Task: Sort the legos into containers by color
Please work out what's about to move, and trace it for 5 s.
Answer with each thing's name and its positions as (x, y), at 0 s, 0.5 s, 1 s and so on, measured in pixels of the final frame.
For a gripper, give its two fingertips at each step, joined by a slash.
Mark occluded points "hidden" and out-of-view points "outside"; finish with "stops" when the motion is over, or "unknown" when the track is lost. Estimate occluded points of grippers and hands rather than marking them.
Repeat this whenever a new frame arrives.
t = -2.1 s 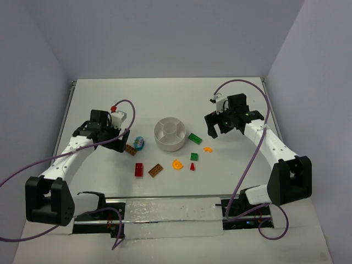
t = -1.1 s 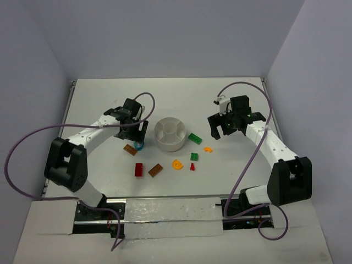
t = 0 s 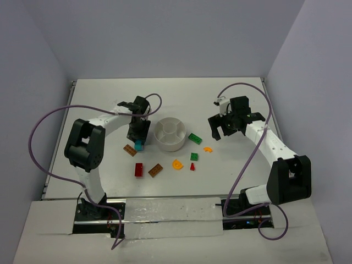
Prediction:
teal rounded lego: (139, 144) (139, 144) (145, 123) (153, 127) (157, 126) (158, 129) (159, 134) stops
robot's left gripper: (136, 142)/(144, 144) (137, 141)/(143, 142) (141, 119)/(147, 121) (152, 125)/(158, 126) (155, 122)/(161, 123) (152, 124)/(163, 125) (146, 115)/(159, 118) (133, 143)/(144, 149) (133, 146)/(140, 161) (139, 161)/(139, 178) (136, 163)/(136, 180)

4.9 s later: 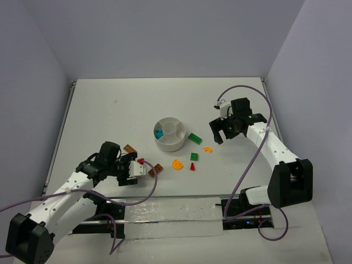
red rectangular brick: hidden (139, 169) (139, 169) hidden hidden (150, 133) (158, 113) (161, 106) (163, 110) (163, 114) (166, 118)
robot's left gripper: (136, 163)/(136, 180) (137, 167)/(135, 183) (141, 166)/(140, 179) (140, 165)/(139, 177) (145, 157)/(144, 169) (149, 133)/(153, 142) (158, 113)/(163, 114) (161, 105)/(166, 102) (159, 112)/(168, 108) (161, 115)/(170, 112) (165, 117)/(174, 114)

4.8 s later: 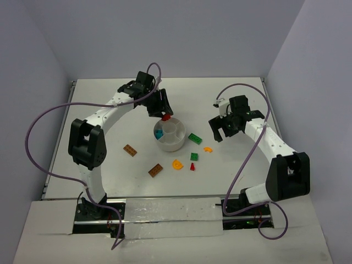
red rectangular brick: (166, 116) (167, 121) (167, 124) stops
small red lego: (193, 167) (193, 167) (193, 167) (193, 167) (193, 167) (193, 167) (193, 167) (193, 170) (179, 189) (175, 193) hidden
robot's left gripper: (164, 116)/(173, 113) (163, 118)/(176, 114) (161, 107)/(174, 104) (122, 79)/(135, 76) (107, 87)/(122, 84) (103, 88)/(119, 85) (103, 89)/(119, 87) (104, 93)/(119, 90) (106, 93)/(122, 91) (109, 96)/(128, 95) (107, 102)/(126, 101)
robot's right gripper: (215, 138)/(230, 130) (215, 139)/(230, 131) (213, 140)/(226, 132) (197, 163)/(202, 156) (188, 171)/(194, 165) (186, 166)/(194, 161) (189, 165)/(195, 162) (192, 164)/(192, 164) (192, 158)/(196, 156) (178, 181)/(182, 171) (174, 197)/(178, 186)

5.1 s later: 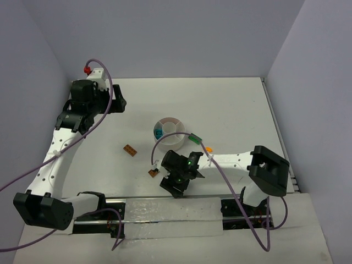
small red lego: hidden (177, 193) hidden (174, 120) (180, 103) (178, 111) (177, 116) (175, 120) (168, 122) (165, 123) (165, 123)
robot's left gripper: (106, 102)/(125, 101) (100, 105)/(120, 105) (99, 107)/(119, 106) (112, 100)/(130, 101) (121, 93)/(137, 95) (122, 96)/(138, 98) (122, 97)/(138, 99) stops
robot's right gripper: (174, 197)/(179, 187) (172, 195)/(175, 188) (170, 184)/(172, 180) (173, 114)/(175, 111) (176, 101)/(178, 99) (175, 108)/(177, 105) (173, 114)/(175, 112) (172, 119)/(174, 116) (171, 121)/(176, 115) (197, 115)/(203, 110) (195, 131)/(203, 123)

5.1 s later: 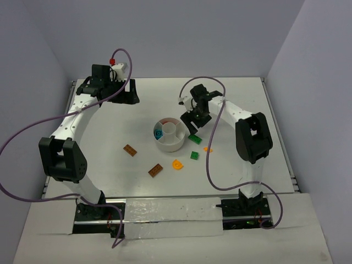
long green brick: (195, 139) (195, 138) (198, 136) (204, 135) (206, 139) (207, 141) (207, 141) (205, 134) (192, 104) (178, 112) (178, 122)
robot's right gripper: (192, 135)/(201, 126) (192, 138)/(201, 131) (198, 133)/(205, 130) (200, 125)/(207, 122) (201, 134)/(209, 132) (202, 135)/(210, 134) (205, 142)/(212, 140) (201, 136)/(207, 135) (189, 98)/(194, 97) (176, 112)/(181, 111) (175, 122)/(180, 120)

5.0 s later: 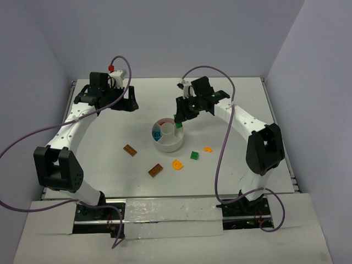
long green brick: (178, 121) (178, 131) (179, 135) stops
square green brick: (194, 156) (194, 156) (194, 156) (194, 156) (194, 156) hidden (194, 150) (186, 123) (183, 124) (181, 129) (179, 129)
robot's right gripper: (175, 121)/(180, 119) (172, 125)/(182, 122) (188, 134)/(197, 128) (191, 150)/(197, 142) (191, 158)/(196, 150) (193, 158)/(197, 151) (195, 157)/(198, 151) (185, 125)/(188, 119) (183, 126)/(186, 120) (184, 133)/(186, 128) (181, 133)/(183, 127)

